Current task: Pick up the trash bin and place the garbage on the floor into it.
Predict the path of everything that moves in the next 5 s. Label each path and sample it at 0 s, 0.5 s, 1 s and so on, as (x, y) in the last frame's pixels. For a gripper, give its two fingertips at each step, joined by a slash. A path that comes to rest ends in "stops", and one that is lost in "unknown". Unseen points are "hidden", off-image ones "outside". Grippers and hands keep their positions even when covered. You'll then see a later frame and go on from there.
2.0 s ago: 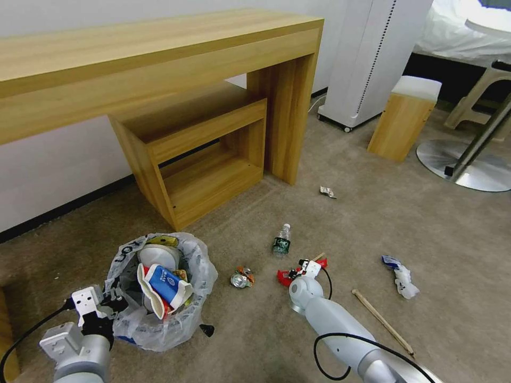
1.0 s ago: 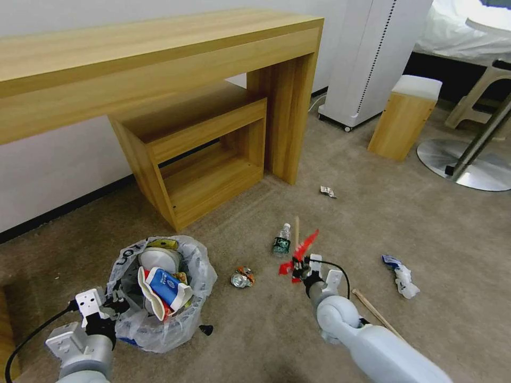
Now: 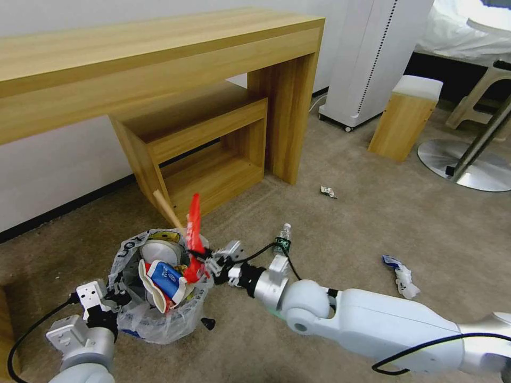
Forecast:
red wrapper: (194, 240) (189, 248) (183, 256) (179, 263) (178, 266) (178, 269) stops
pair of wooden chopsticks: (178, 224) (172, 233) (166, 242) (161, 250) (160, 252) (158, 254) stops
crushed orange can: hidden hidden hidden (243, 278) (243, 278) (243, 278) (243, 278) (243, 278) (243, 278) (242, 287) (242, 292)
long wooden stick: hidden hidden hidden (383, 323) (383, 323) (383, 323) (383, 323) (383, 323) (383, 323) (387, 334) hidden
robot's right gripper: (191, 252)/(190, 254) (180, 273)/(179, 274) (185, 275)/(183, 276) (185, 260)/(172, 277) (186, 243)/(161, 273) (227, 193)/(196, 207) (279, 193)/(250, 197) (344, 208)/(313, 209) (375, 213)/(342, 212) (362, 214)/(329, 214) (314, 246)/(286, 245)

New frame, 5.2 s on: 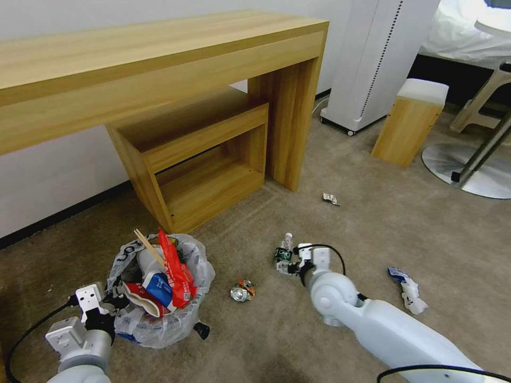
robot's right gripper: (305, 260)/(277, 261) (278, 276)/(252, 283) (263, 278)/(240, 291) (263, 281)/(241, 295) (253, 283)/(241, 291) (248, 278)/(236, 285) (251, 267)/(238, 275) (253, 270)/(240, 279) (247, 271)/(235, 279) (243, 271)/(231, 281) (248, 275)/(235, 285)

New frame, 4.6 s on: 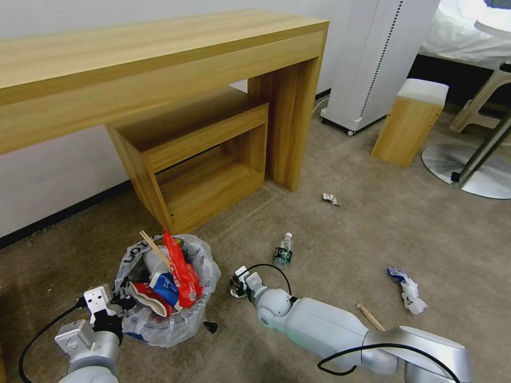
pair of wooden chopsticks: (163, 258) (162, 258) (165, 259) (167, 260) (170, 261) stops
crushed orange can: (240, 287) (242, 289) (244, 291) (248, 294) (251, 296) (252, 296) (252, 296) (252, 296) (252, 295) (255, 288) (260, 278)
robot's left gripper: (127, 277)/(127, 277) (126, 277)/(127, 277) (129, 277)/(130, 277) (131, 278)/(131, 278) (135, 279)/(135, 279) stops
robot's right gripper: (243, 273)/(231, 282) (248, 275)/(236, 284) (252, 278)/(241, 286) (254, 284)/(249, 287) (252, 283)/(252, 283) (265, 278)/(263, 279) (275, 285)/(262, 295) (264, 286)/(249, 298) (259, 288)/(241, 304) (259, 290)/(249, 300) (257, 292)/(254, 294)

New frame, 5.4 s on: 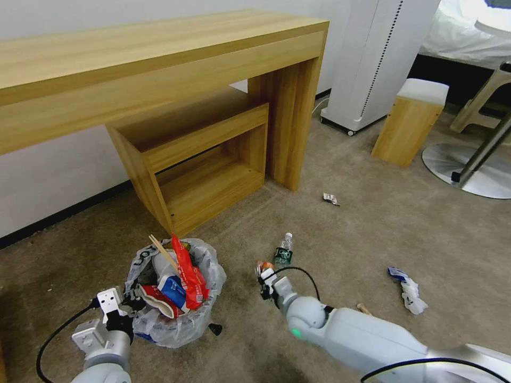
trash bin with plastic liner: (175, 293) (174, 292) (173, 289) (171, 286) (171, 286) (172, 286) (171, 287) (165, 283) (163, 282) (166, 284) (166, 285)
red wrapper: (189, 274) (189, 274) (187, 270) (186, 266) (186, 264) (187, 266) (185, 268) (181, 264) (181, 263) (183, 264) (183, 266)
pair of wooden chopsticks: (172, 262) (171, 261) (169, 257) (168, 254) (167, 253) (168, 255) (168, 255) (162, 251) (160, 249) (163, 250) (164, 251)
crushed orange can: (264, 271) (224, 227) (181, 244) (159, 276) (155, 285) (157, 289) (158, 291) (151, 288) (148, 286) (151, 288) (152, 289)
robot's left gripper: (136, 280)/(137, 279) (135, 279)/(136, 279) (132, 274)/(133, 274) (130, 272)/(130, 272) (131, 273)/(132, 272) (132, 273)/(132, 273) (132, 274)/(132, 274) (123, 270)/(123, 270) (121, 268)/(122, 268) (122, 267)/(122, 267) (126, 270)/(126, 269)
robot's right gripper: (262, 275)/(260, 277) (223, 223)/(221, 225) (178, 264)/(176, 267) (150, 295)/(147, 298) (158, 289)/(155, 291) (166, 279)/(145, 296) (161, 221)/(123, 240) (290, 155)/(260, 153) (386, 166)/(355, 155) (409, 196)/(376, 185) (413, 221)/(379, 210)

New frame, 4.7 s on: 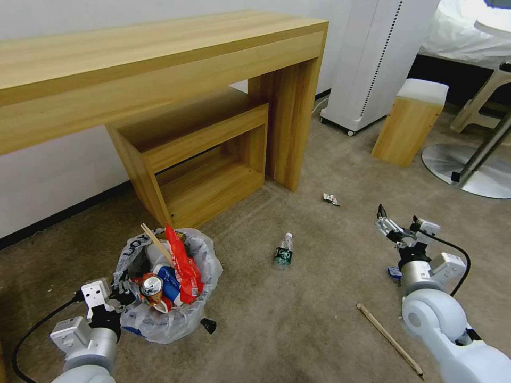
trash bin with plastic liner: (167, 285) (165, 286) (165, 286) (164, 287) (159, 288) (152, 292) stops
red wrapper: (184, 266) (183, 266) (183, 267) (181, 268) (177, 269) (170, 272) stops
pair of wooden chopsticks: (164, 251) (164, 251) (163, 253) (161, 254) (156, 255) (150, 259) stops
crushed orange can: (152, 289) (151, 289) (150, 290) (149, 291) (145, 293) (138, 297) stops
long wooden stick: (390, 341) (390, 341) (386, 337) (363, 320) (350, 312) (350, 313) (350, 315) (352, 319) stops
robot's left gripper: (125, 270)/(125, 270) (125, 270)/(125, 270) (125, 270)/(125, 270) (123, 273)/(124, 272) (118, 274)/(119, 274) (107, 281)/(108, 281) (107, 281)/(107, 281) (109, 280)/(109, 280) stops
robot's right gripper: (414, 214)/(379, 203) (412, 222)/(378, 211) (413, 221)/(379, 210) (411, 221)/(377, 210) (410, 219)/(376, 209) (409, 220)/(374, 211) (405, 221)/(371, 213) (364, 256)/(334, 254) (358, 282)/(336, 305) (371, 306)/(348, 324) (376, 314)/(351, 328)

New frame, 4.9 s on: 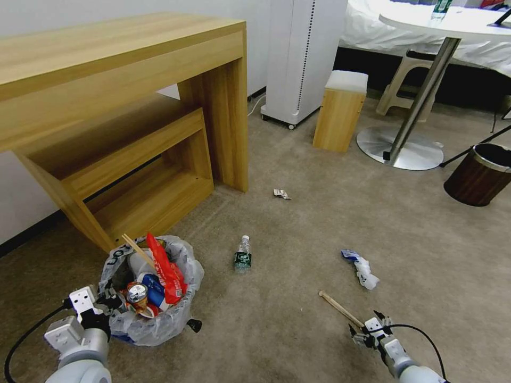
long wooden stick: (352, 319) (352, 319) (352, 319) (351, 317) (347, 307) (343, 298) (284, 223) (200, 202) (114, 243) (129, 269) (130, 278)
robot's right gripper: (376, 313)/(351, 327) (373, 314)/(349, 327) (376, 311)/(354, 322) (366, 316)/(350, 324) (358, 321)/(355, 323) (342, 298)/(342, 298) (278, 217)/(278, 217) (190, 213)/(190, 213) (119, 249)/(119, 249) (134, 273)/(134, 273) (143, 264)/(131, 281)

